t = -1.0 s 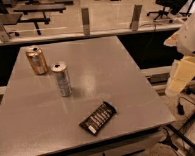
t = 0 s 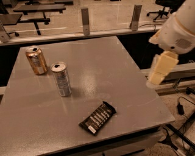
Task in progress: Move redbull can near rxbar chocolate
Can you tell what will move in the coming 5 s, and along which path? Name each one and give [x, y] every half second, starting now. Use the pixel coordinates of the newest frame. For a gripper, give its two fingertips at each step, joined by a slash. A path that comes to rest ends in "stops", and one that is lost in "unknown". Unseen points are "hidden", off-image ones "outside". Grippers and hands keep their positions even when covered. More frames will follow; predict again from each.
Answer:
slim silver Red Bull can: [62, 79] [62, 79] [62, 79] [62, 79] [62, 79] [62, 79] [62, 79] [63, 78] [66, 76] [75, 77] [83, 82]
robot gripper: [151, 86]/[150, 41] [124, 83]/[126, 42] [104, 80]/[107, 42] [85, 80]/[87, 42] [70, 84]/[69, 46] [67, 88]/[63, 50] [63, 86]/[60, 59] [61, 82]/[60, 66] [63, 78]/[63, 64] [73, 79]/[73, 64] [82, 84]/[81, 69]

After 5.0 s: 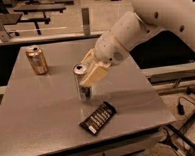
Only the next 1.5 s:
slim silver Red Bull can: [83, 82] [85, 89] [86, 93] [86, 96]
robot gripper: [82, 84]/[81, 69] [84, 92]/[83, 75] [88, 101]/[84, 73] [93, 111]/[83, 67]

